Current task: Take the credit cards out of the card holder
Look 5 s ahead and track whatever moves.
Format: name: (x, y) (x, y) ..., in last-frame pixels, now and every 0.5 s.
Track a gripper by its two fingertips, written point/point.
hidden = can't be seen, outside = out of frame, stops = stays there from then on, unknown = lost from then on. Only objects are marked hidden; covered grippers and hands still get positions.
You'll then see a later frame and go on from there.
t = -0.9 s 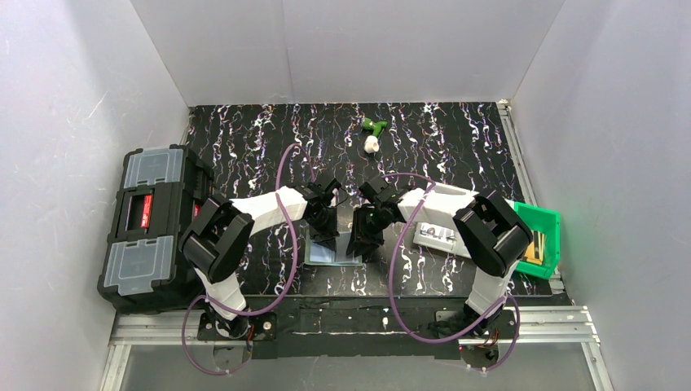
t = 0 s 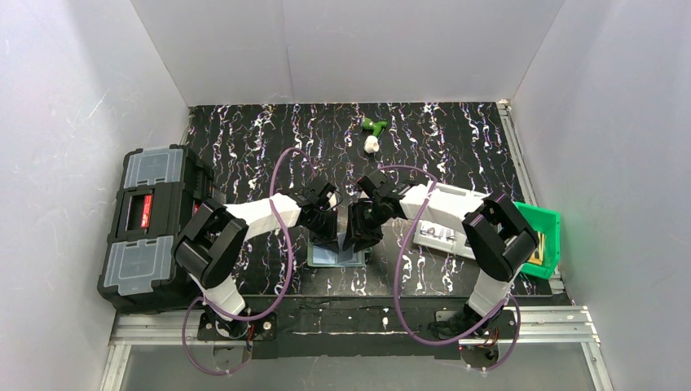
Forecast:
robot's left gripper: (341, 251)/(341, 251) (344, 256)/(344, 256) (330, 258)/(331, 257) (318, 254)/(319, 254) (321, 253)/(321, 253) (314, 254)/(315, 254) (309, 252)/(309, 252) (315, 254)/(315, 254) stops
robot's right gripper: (342, 248)/(352, 251) (335, 241)/(345, 243) (332, 240)/(344, 242) (328, 241)/(340, 244) (315, 247)/(329, 249) (328, 245)/(342, 249) (327, 246)/(336, 249) (327, 249)/(334, 252) (331, 254)/(338, 257) stops

